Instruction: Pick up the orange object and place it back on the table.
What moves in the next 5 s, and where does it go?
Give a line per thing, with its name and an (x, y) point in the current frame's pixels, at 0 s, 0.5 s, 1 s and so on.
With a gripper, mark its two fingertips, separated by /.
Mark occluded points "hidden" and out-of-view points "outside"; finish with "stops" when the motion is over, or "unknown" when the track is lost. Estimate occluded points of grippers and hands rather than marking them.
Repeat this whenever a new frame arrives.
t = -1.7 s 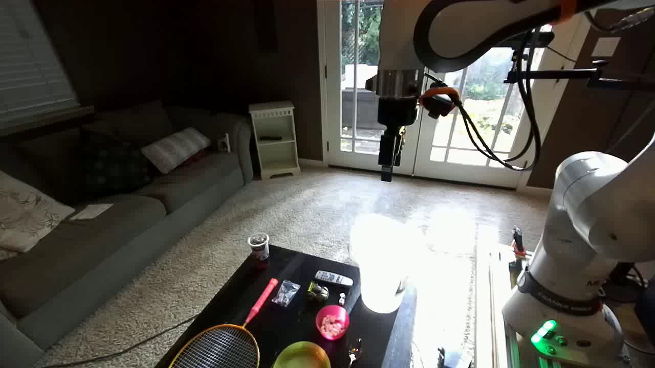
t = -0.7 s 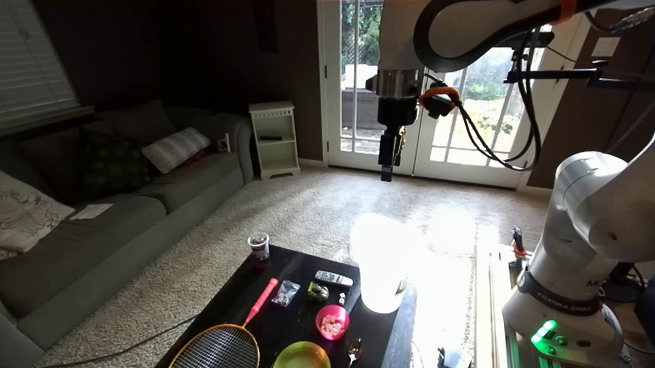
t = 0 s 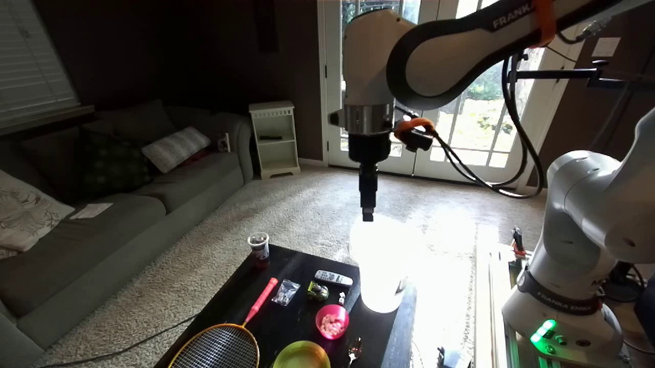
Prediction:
gripper: (369, 198)/(368, 218) (327, 281)/(339, 317) (303, 307)/(323, 345) (304, 335)/outside outside outside outside outside outside outside outside

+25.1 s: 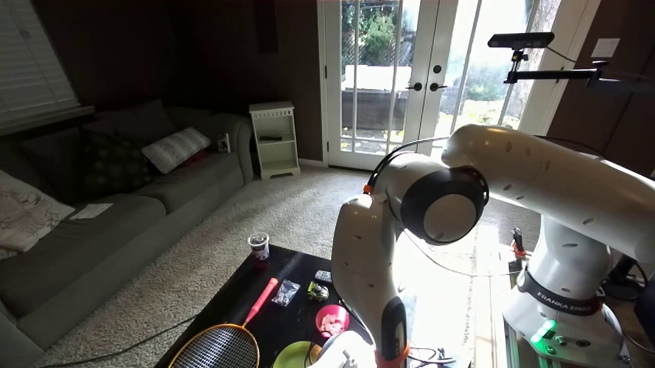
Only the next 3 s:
gripper: outside outside outside (343, 367)/outside (345, 358)/outside (354, 348)/outside (360, 352)/outside

